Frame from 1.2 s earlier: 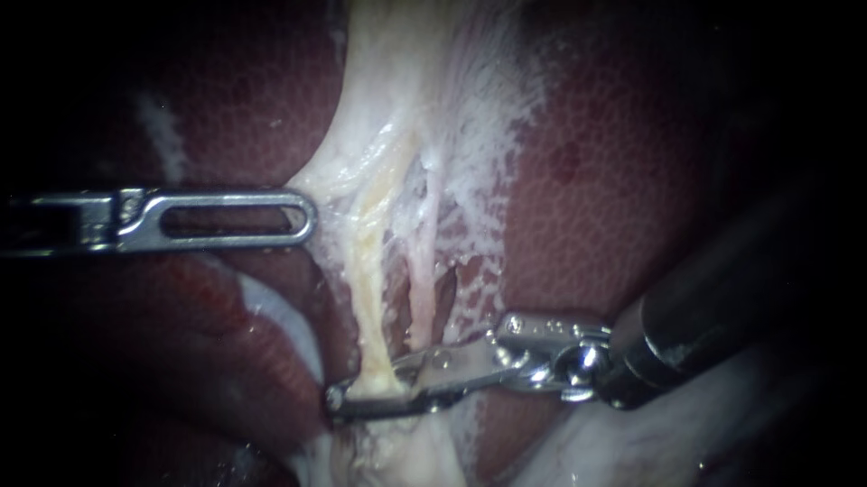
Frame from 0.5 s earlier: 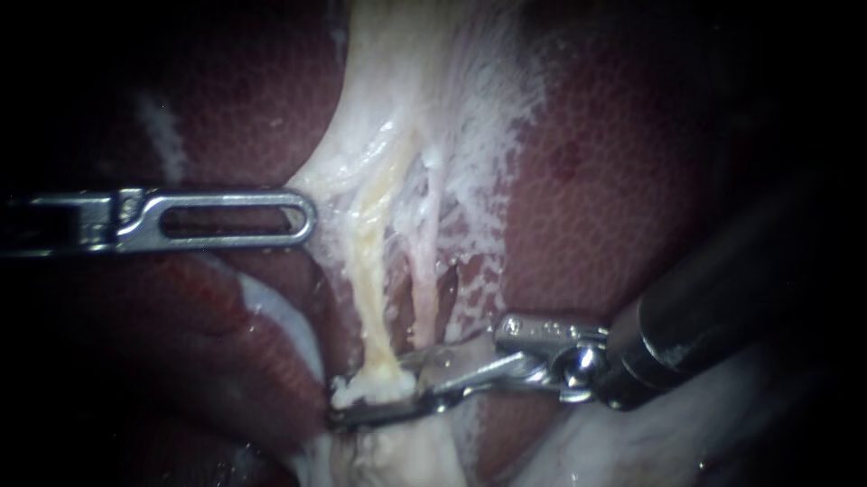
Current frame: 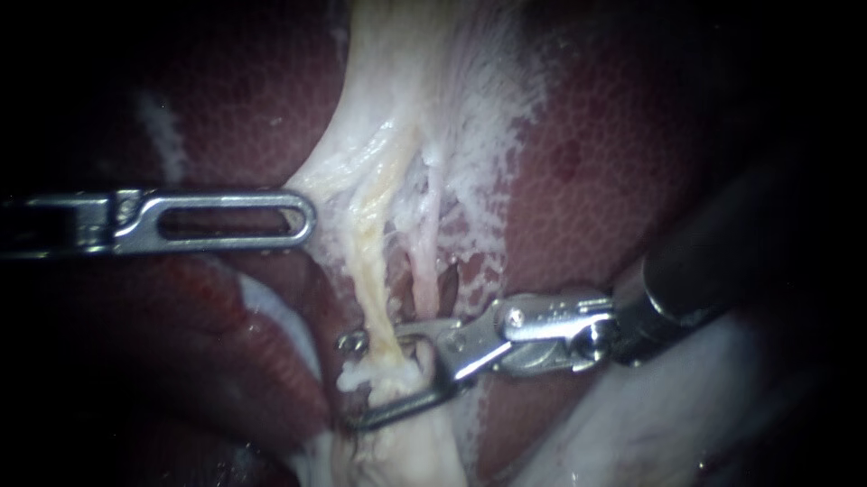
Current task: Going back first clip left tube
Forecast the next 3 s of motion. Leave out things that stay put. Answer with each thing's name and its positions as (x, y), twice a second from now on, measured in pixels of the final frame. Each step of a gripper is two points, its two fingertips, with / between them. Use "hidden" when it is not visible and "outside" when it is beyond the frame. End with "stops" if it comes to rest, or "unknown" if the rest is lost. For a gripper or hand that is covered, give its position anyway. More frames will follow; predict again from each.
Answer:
pale gallbladder with tubes: (387, 154) (387, 154) (390, 156) (393, 159) (397, 162) (405, 166) (409, 168)
left gripper: (316, 218)/(309, 222) (315, 217)/(308, 221) (320, 220)/(314, 225) (328, 226)/(321, 230) (343, 233)/(336, 237) (369, 244)/(361, 248) (379, 248)/(371, 252)
right gripper: (340, 344)/(345, 425) (382, 319)/(394, 405) (461, 285)/(473, 377) (529, 251)/(538, 346) (539, 235)/(547, 331) stops

